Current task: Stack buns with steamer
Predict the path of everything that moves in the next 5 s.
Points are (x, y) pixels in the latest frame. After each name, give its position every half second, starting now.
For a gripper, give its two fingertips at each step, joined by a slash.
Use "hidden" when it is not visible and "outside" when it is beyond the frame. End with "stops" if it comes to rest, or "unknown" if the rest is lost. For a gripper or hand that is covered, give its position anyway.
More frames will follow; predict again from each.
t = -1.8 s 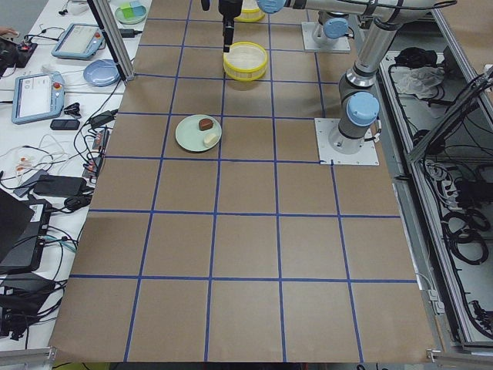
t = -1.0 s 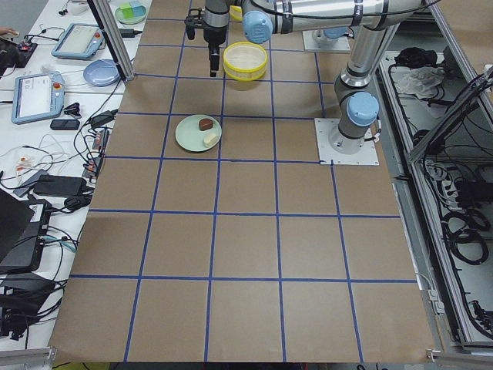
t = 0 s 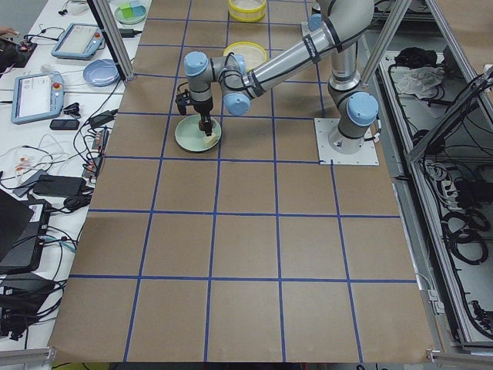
white bun: (210, 140) (210, 140) (210, 140) (209, 135) (210, 105) (219, 70) (234, 45) (240, 45) (243, 53) (246, 60) (246, 63)
yellow steamer tier: (247, 8) (247, 8) (247, 8) (246, 7) (244, 3) (243, 1) hidden hidden hidden (240, 1) hidden
robot's left gripper: (210, 135)/(206, 120) (208, 143)/(205, 128) (209, 145)/(207, 132) (208, 141)/(208, 138) (206, 113)/(206, 111) (218, 63)/(217, 61) (232, 42)/(232, 41) (243, 54)/(242, 52) (246, 60)/(245, 59) (244, 62)/(239, 51) (238, 60)/(232, 47)
robot's right gripper: outside outside (239, 2)/outside outside outside outside outside outside outside outside (239, 0)/outside

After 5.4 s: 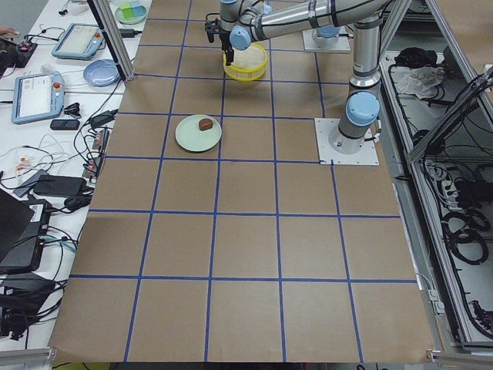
brown bun: (206, 124) (206, 124) (206, 124) (206, 124) (206, 124) (205, 124) (205, 123) (207, 110) (210, 92) (222, 66) (236, 40)
robot's left gripper: (228, 67)/(224, 52) (212, 99)/(210, 84) (212, 128)/(210, 112) (204, 129)/(202, 112) (206, 129)/(202, 113) (206, 131)/(203, 118) (205, 127)/(204, 122) (203, 119)/(202, 117) (208, 97)/(207, 95) (224, 61)/(224, 60) (237, 41)/(236, 39)
robot's right gripper: (239, 4)/(238, 3) (239, 19)/(239, 18) (240, 32)/(240, 31) (242, 37)/(241, 36) (242, 38)/(242, 37) (242, 39)/(242, 37) (243, 40)/(241, 33) (233, 26)/(231, 15) outside outside outside

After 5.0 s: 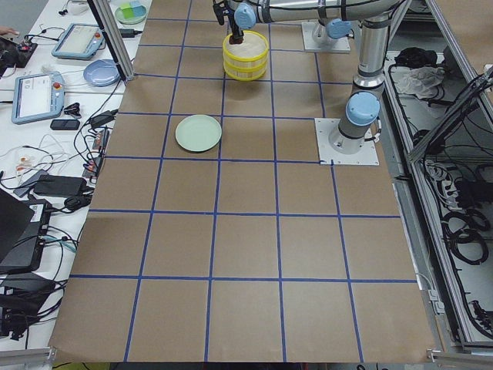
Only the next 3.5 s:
brown bun: (236, 39) (237, 45) (238, 50) (240, 55) stops
robot's left gripper: (236, 42)/(235, 40) (242, 44)/(239, 37) (239, 48)/(234, 35) (225, 52)/(221, 37) (217, 57)/(214, 40) (224, 56)/(221, 39) stops

